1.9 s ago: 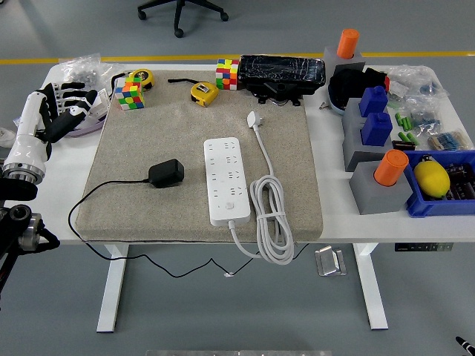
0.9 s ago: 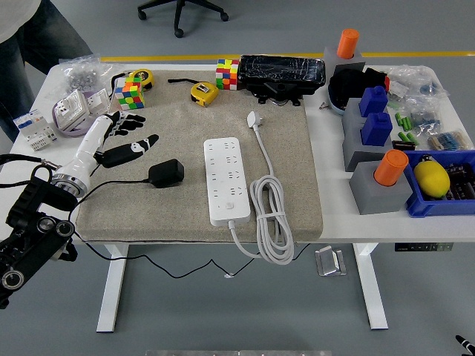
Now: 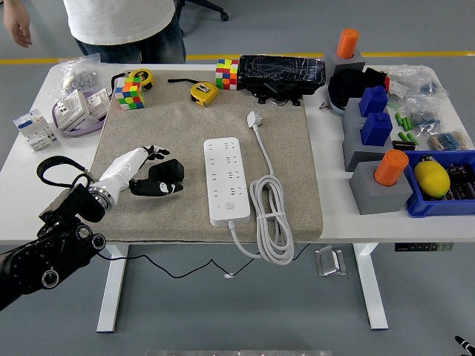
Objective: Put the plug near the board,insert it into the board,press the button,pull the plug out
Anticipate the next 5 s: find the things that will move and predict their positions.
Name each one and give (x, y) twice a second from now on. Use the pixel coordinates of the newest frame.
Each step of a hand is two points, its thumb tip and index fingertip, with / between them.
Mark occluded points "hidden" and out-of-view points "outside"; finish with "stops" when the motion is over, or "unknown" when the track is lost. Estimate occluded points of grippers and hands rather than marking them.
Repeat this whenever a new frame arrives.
black power adapter plug: (166, 173) (166, 173) (171, 169) (199, 161) (207, 171) (201, 174) (198, 176) (197, 176) (200, 176) (197, 176) (196, 175)
left robot hand: (182, 188)/(169, 153) (177, 184)/(170, 158) (183, 178)/(175, 155) (209, 170)/(204, 145) (217, 180)/(213, 155) (212, 182)/(208, 158) (207, 185)/(205, 161) (206, 185)/(205, 161) (209, 185)/(208, 161) (206, 186)/(206, 161) (205, 185)/(207, 157)
human hand on the left: (29, 36)/(30, 44) (69, 20)/(69, 25) outside (99, 1)/(94, 4) (102, 5)/(97, 9) (102, 7)/(97, 11) (104, 9)/(98, 12) stops
human hand on the right: outside outside (185, 82)/(222, 91) (200, 144)/(244, 159) (200, 145)/(244, 159) stops

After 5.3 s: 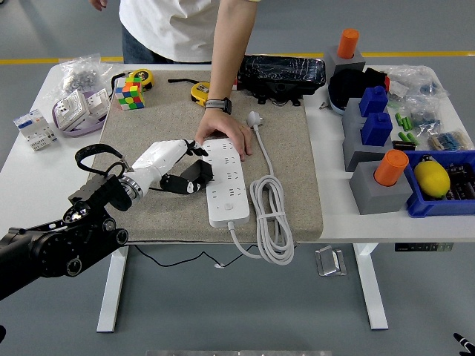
left robot hand: (204, 185)/(207, 154) (211, 180)/(207, 139) (210, 167)/(200, 133) (201, 179)/(194, 158) (204, 189)/(198, 171) (214, 190)/(208, 171) (228, 188)/(222, 168) (245, 187)/(240, 168) (228, 159)/(222, 138) (201, 132)/(194, 111) (190, 128)/(181, 107)
right robot hand: (467, 355)/(453, 334) (467, 355)/(454, 335) (467, 355)/(454, 335) (467, 355)/(453, 333) (467, 355)/(453, 333) (466, 355)/(453, 332) (466, 355)/(453, 332) (465, 355)/(452, 330) (463, 355)/(449, 330) (460, 355)/(444, 328) (461, 355)/(445, 326)
human hand on the left: (106, 7)/(101, 10) (106, 7)/(102, 11) (107, 7)/(103, 11) (108, 7)/(103, 11) (110, 12)/(106, 16) (112, 17)/(108, 21) (110, 13)/(105, 17) (108, 14)/(104, 19) (110, 16)/(106, 20) stops

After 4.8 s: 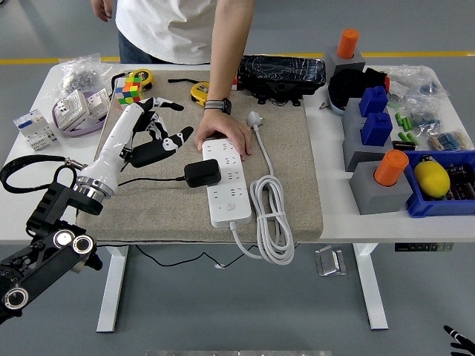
left robot hand: (191, 129)/(183, 108) (189, 127)/(180, 107) (197, 133)/(188, 111) (223, 195)/(216, 171) (218, 225)/(225, 195) (220, 230)/(230, 203) (220, 233)/(232, 207) (228, 222)/(237, 193) (228, 174)/(222, 159) (223, 168)/(215, 156) (225, 186)/(220, 171)
right robot hand: (460, 355)/(445, 326) (461, 355)/(446, 325) (461, 355)/(445, 327) (467, 355)/(454, 334) stops

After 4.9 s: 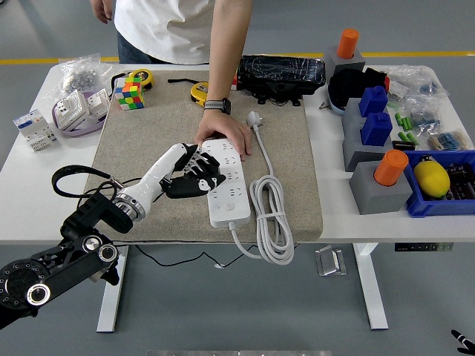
left robot hand: (225, 177)/(219, 165) (225, 220)/(225, 199) (224, 227)/(229, 198) (225, 230)/(231, 198) (225, 233)/(232, 204) (223, 236)/(231, 207) (233, 193)/(234, 171) (228, 169)/(223, 147) (217, 177)/(212, 150) (217, 183)/(210, 158) (217, 174)/(212, 152)

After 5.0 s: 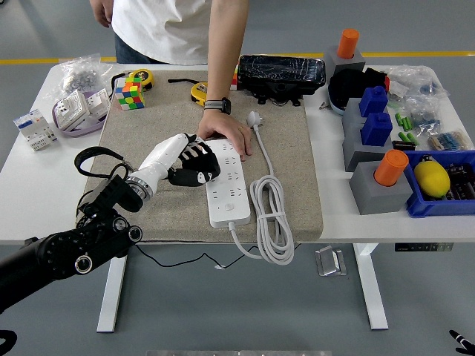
black power adapter plug: (202, 167) (171, 160) (152, 169) stops
left robot hand: (217, 174)/(212, 152) (183, 165)/(177, 143) (165, 173)/(159, 151) (170, 150)/(149, 114) (133, 132)/(117, 111) (102, 119)/(89, 109) (87, 116)/(74, 105) (81, 117)/(68, 106) (81, 111)/(68, 100) (82, 108)/(69, 99) (86, 110)/(73, 100)
right robot hand: (464, 355)/(450, 332) (463, 355)/(448, 334) (463, 355)/(448, 332) (463, 355)/(448, 332) (460, 355)/(443, 336) (459, 355)/(442, 339) (459, 355)/(442, 341) (459, 355)/(442, 344) (459, 355)/(442, 340) stops

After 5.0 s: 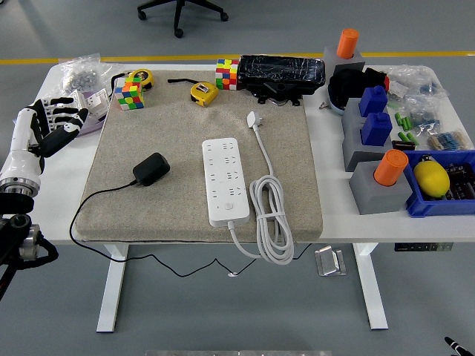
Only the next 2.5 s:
left robot hand: (86, 110)/(73, 100) (88, 106)/(75, 96) (93, 108)/(81, 98) stops

